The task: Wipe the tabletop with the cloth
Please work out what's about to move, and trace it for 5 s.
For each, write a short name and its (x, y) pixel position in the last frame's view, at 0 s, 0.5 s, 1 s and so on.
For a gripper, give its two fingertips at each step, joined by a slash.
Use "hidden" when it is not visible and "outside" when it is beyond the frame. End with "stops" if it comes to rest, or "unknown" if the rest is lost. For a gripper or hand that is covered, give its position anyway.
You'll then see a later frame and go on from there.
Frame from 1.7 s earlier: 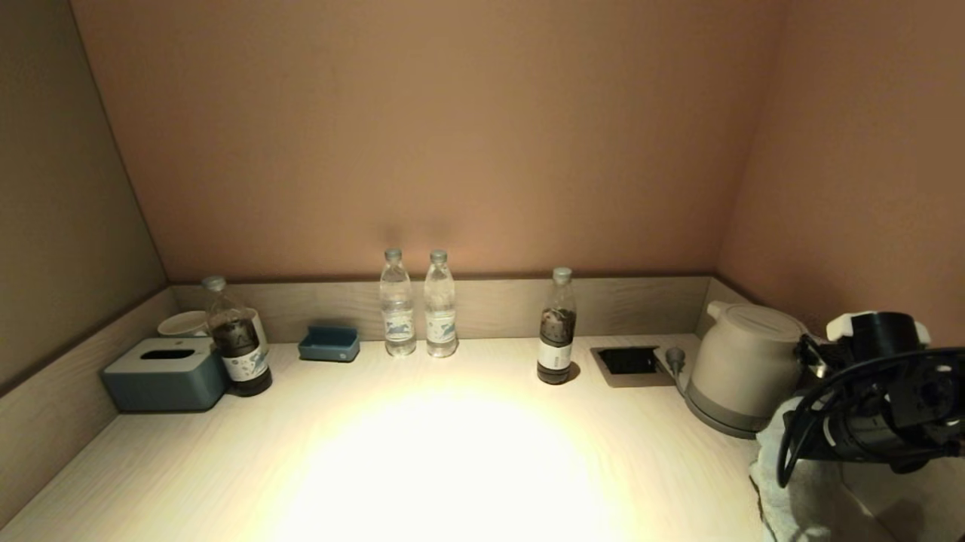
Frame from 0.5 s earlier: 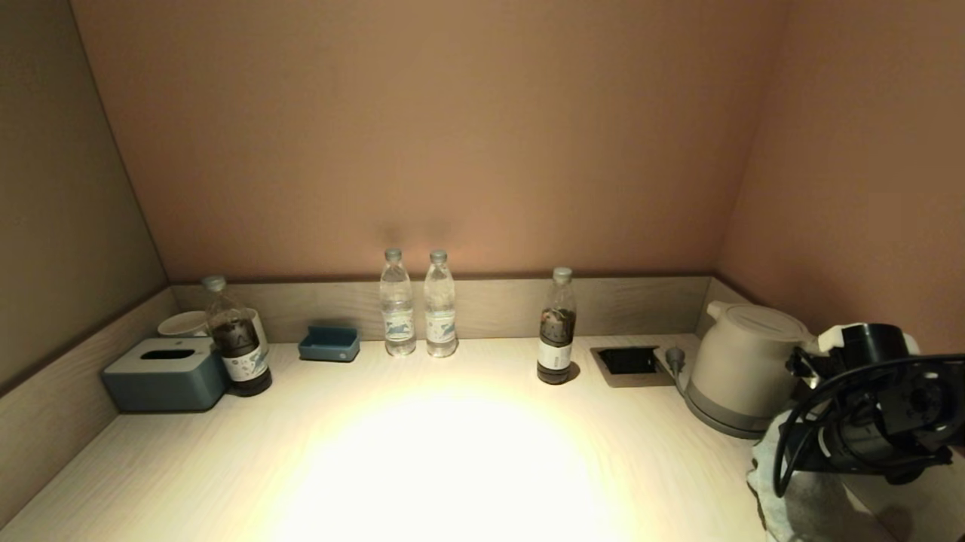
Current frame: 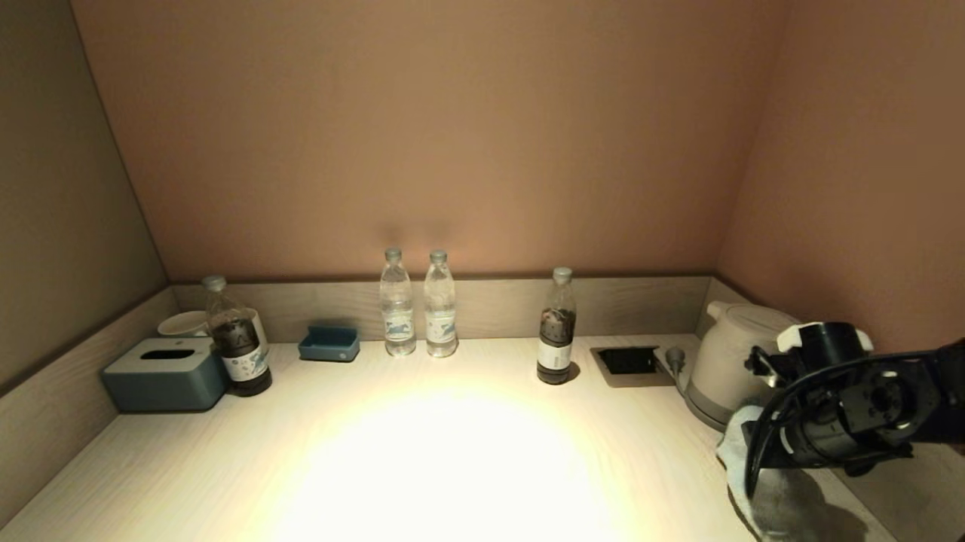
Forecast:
light blue cloth: (778, 483) (738, 478) (697, 470) (654, 452) (630, 463) (654, 475) (709, 471) (758, 467) (781, 482) stops
robot's right gripper: (753, 443)/(754, 443) (690, 430)/(691, 430) (644, 429)/(646, 429) (602, 419)/(602, 419) (574, 438)/(575, 437) (613, 471)/(614, 471) (688, 450)/(689, 449) (767, 437)/(768, 437) (794, 460)/(795, 460) (787, 459)/(788, 460) (770, 458)/(798, 461)

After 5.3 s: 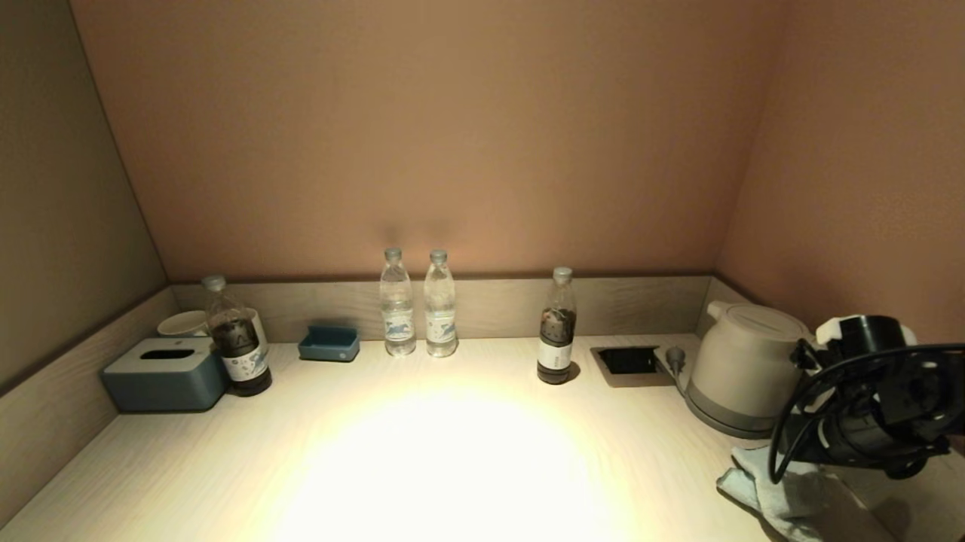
robot's right gripper: (768, 439)/(821, 444) (810, 391)/(865, 394) (861, 368)/(862, 368) (918, 379)/(919, 379) outside outside outside outside outside outside outside

